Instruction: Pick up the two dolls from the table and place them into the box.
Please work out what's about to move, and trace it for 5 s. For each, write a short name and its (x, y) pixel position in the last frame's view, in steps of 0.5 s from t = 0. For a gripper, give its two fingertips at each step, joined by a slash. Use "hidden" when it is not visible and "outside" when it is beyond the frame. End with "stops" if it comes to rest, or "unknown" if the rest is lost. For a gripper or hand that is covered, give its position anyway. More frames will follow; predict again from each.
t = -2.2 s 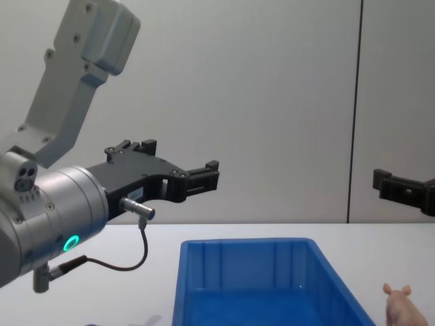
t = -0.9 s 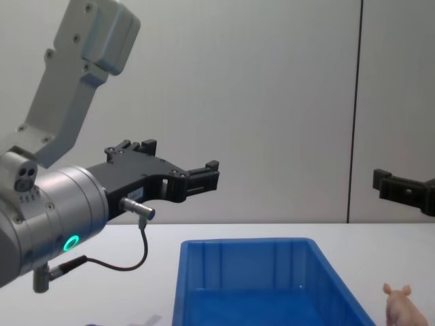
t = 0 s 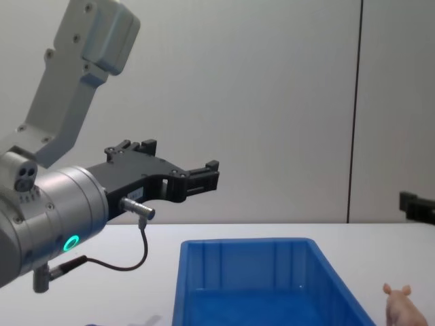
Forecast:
brown toy lion: hidden hidden hidden hidden (434, 292) (409, 244) (360, 204) (241, 287) (215, 308) stops
right gripper: (406, 201)/(434, 197) outside outside outside outside outside (366, 199)/(385, 194) (312, 211)/(350, 203) (326, 220)/(376, 212) (357, 233)/(413, 224) (386, 263)/(434, 255)

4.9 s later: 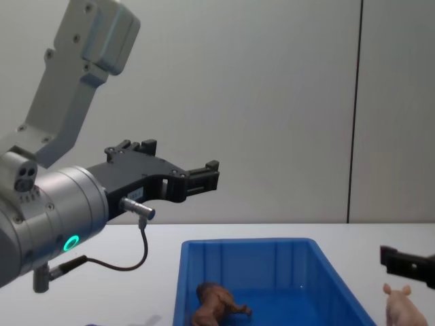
pink toy pig: (404, 313) (404, 313) (404, 313) (407, 307) (412, 296) (384, 258) (339, 276) (291, 310) (272, 324) stops
left gripper: (151, 148)/(213, 171) (151, 148)/(213, 171) (151, 148)/(213, 171) (151, 148)/(213, 171) (151, 148)/(213, 171) (151, 148)/(213, 171) (151, 148)/(213, 171) (151, 148)/(213, 171) (151, 148)/(213, 171) (151, 148)/(213, 171) (137, 159)/(199, 181)
right gripper: (386, 255)/(434, 248) (387, 292)/(434, 285) (383, 314)/(433, 306) (390, 317)/(430, 309) (405, 307)/(427, 300) (377, 267)/(397, 261) (335, 247)/(367, 239) (291, 233)/(339, 224) (297, 228)/(354, 219) (337, 229)/(397, 223) (354, 230)/(416, 224)

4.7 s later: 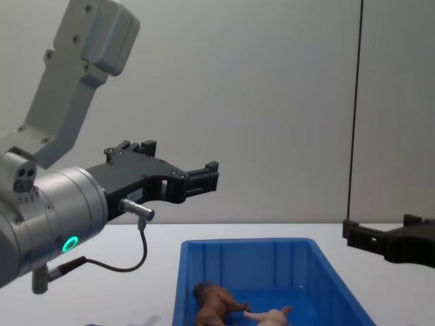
round blue toy: (91, 325) (91, 325) (91, 325) (91, 325) hidden hidden (98, 310) (116, 269) (150, 223) (184, 190) hidden
left gripper: (150, 149)/(213, 172) (128, 166)/(190, 188) (99, 200)/(162, 218) (78, 240)/(142, 256) (68, 280)/(128, 296) (68, 312)/(123, 322) (81, 308)/(128, 309) (98, 263)/(130, 266) (131, 214)/(154, 218) (186, 164)/(219, 170) (220, 142)/(264, 151)
right gripper: (349, 230)/(410, 224) (357, 230)/(420, 225) (361, 230)/(424, 225) stops

